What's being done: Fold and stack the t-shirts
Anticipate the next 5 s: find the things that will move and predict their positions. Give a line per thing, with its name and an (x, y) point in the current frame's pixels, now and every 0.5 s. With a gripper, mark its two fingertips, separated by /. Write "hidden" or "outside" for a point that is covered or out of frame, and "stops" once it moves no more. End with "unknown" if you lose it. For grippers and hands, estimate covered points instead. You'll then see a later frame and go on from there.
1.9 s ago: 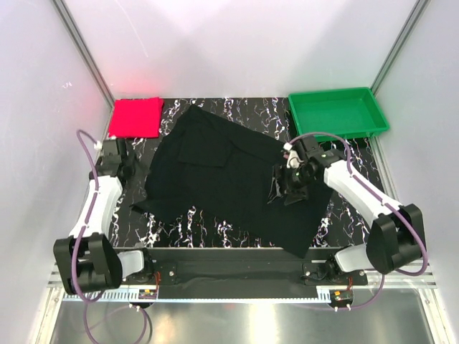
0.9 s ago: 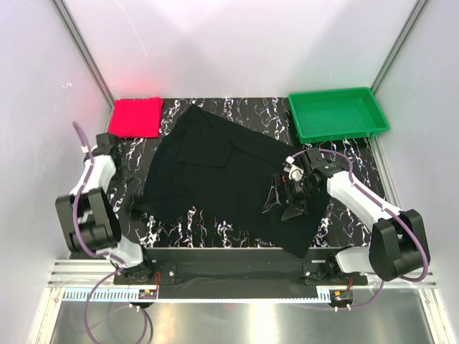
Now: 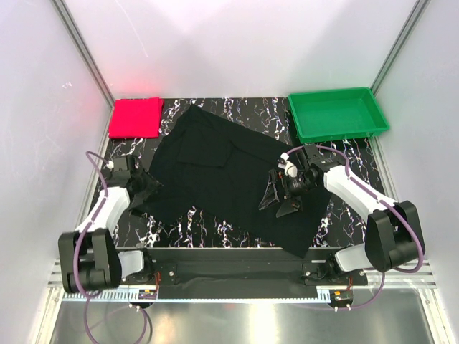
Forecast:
robot's left gripper: (156, 190)/(161, 185) (162, 210)/(167, 203) (160, 200)/(161, 199) (166, 213)/(166, 213) (178, 225)/(178, 225) (140, 205)/(153, 192) (123, 222)/(131, 210) (134, 228)/(141, 217) (126, 215)/(126, 215) (133, 215)/(140, 202) (136, 207)/(144, 196)
robot's right gripper: (260, 208)/(276, 215) (260, 208)/(275, 215) (259, 207)/(274, 214) (259, 207)/(274, 214) (259, 207)/(273, 214) (258, 207)/(273, 214) (254, 214)/(269, 220) (256, 218)/(272, 221) (264, 226)/(282, 226) (260, 229)/(280, 227) (253, 228)/(273, 226)

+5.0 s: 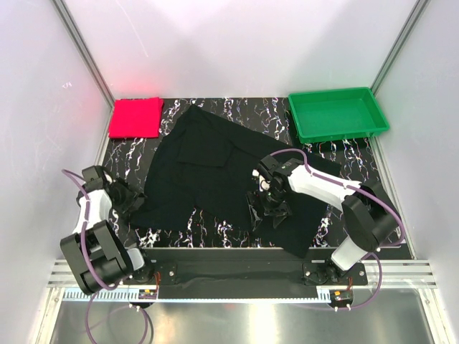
black t-shirt: (235, 182) (235, 182) (235, 182) (235, 182) (233, 181) (229, 181) (229, 181) (230, 181) (231, 179) (238, 175) (243, 172)
robot's left gripper: (137, 208)/(144, 196) (140, 227)/(144, 216) (130, 230)/(136, 215) (132, 224)/(134, 219) (116, 196)/(116, 196) (116, 192)/(116, 192) (117, 190)/(117, 190) (120, 191)/(120, 191) (129, 174)/(129, 174) (153, 139)/(153, 139) (169, 110)/(169, 110)
robot's right gripper: (254, 228)/(273, 226) (249, 230)/(268, 228) (247, 231)/(266, 229) (246, 230)/(265, 228) (252, 229)/(268, 227) (255, 242)/(271, 234) (257, 246)/(267, 241) (265, 242)/(265, 242) (265, 243)/(265, 243) (271, 216)/(271, 216) (280, 211)/(280, 211)

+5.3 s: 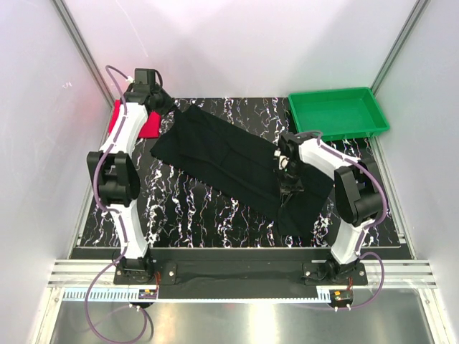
robot's left gripper: (176, 106)/(176, 106) (179, 101)/(179, 101) (183, 100)/(183, 100) (186, 101)/(186, 101) (187, 97)/(187, 97) (188, 98)/(188, 98) (190, 96)/(190, 96) (192, 97)/(193, 97) (182, 106)/(189, 98) (180, 138)/(183, 135) (182, 146)/(184, 145)
robot's right gripper: (283, 205)/(283, 205) (284, 198)/(284, 198) (288, 194)/(288, 194) (289, 194)/(289, 194) (289, 193)/(289, 193) (290, 192)/(290, 192) (291, 191)/(291, 191) (290, 190)/(292, 190) (299, 177)/(314, 180) (276, 195)/(278, 195) (286, 205)/(289, 205)

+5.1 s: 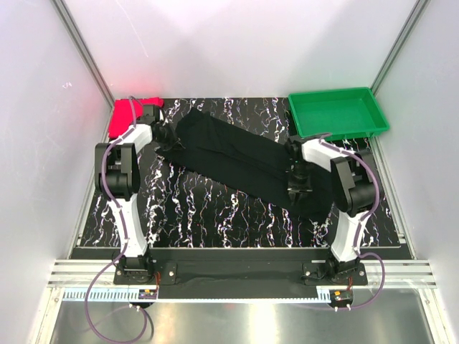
robot's left gripper: (181, 148)/(183, 147) (179, 147)/(180, 146) (189, 154)/(191, 153) (186, 160)/(188, 159) (187, 160)/(188, 160) (167, 176)/(169, 173) (188, 161)/(192, 156) (189, 160)/(193, 155) (190, 161)/(193, 157) (190, 163)/(194, 158) (194, 161)/(194, 161)
robot's right gripper: (295, 203)/(298, 204) (311, 196)/(319, 197) (310, 195)/(323, 197) (339, 164)/(353, 168) (308, 175)/(330, 185) (279, 178)/(298, 187) (276, 180)/(295, 189) (280, 185)/(299, 193) (281, 185)/(300, 193) (282, 188)/(301, 196) (282, 189)/(301, 197)

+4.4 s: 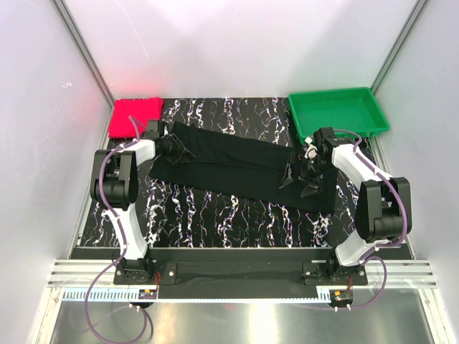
robot's left gripper: (190, 161)/(194, 156) (192, 161)/(192, 161) (204, 149)/(204, 149) (214, 143)/(214, 143) (213, 145)/(213, 145) (211, 150)/(211, 150) (202, 168)/(211, 158) (167, 149)/(176, 141) (172, 149)/(182, 142) (174, 154)/(183, 148) (176, 150)/(184, 145)
robot's right gripper: (281, 187)/(301, 195) (282, 189)/(301, 197) (282, 190)/(301, 198) (282, 192)/(302, 200) (282, 192)/(302, 200) (281, 194)/(300, 203) (280, 194)/(299, 203) (263, 172)/(277, 181) (224, 153)/(234, 159) (221, 158)/(231, 164) (216, 162)/(225, 166)

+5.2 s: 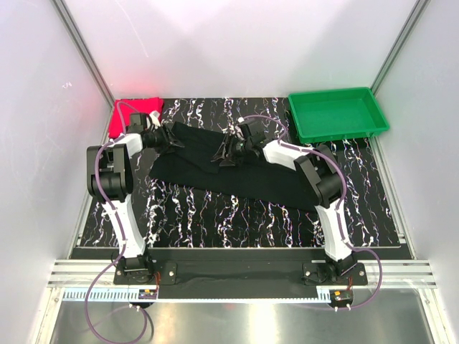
robot's left gripper: (178, 149)/(183, 146) (182, 146)/(184, 144) (184, 145)/(185, 144) (185, 136)/(188, 131) (179, 142)/(185, 135) (178, 148)/(185, 142) (188, 150)/(191, 147) (184, 146)/(184, 146) (182, 156)/(182, 156) (179, 162)/(179, 162) (167, 167)/(173, 162)
robot's right gripper: (213, 161)/(220, 165) (214, 166)/(222, 170) (217, 165)/(217, 165) (224, 154)/(224, 154) (226, 151)/(226, 151) (229, 148)/(229, 148) (228, 148)/(228, 148) (229, 154)/(229, 154) (227, 161)/(227, 161) (225, 171)/(225, 171) (224, 169)/(232, 175)

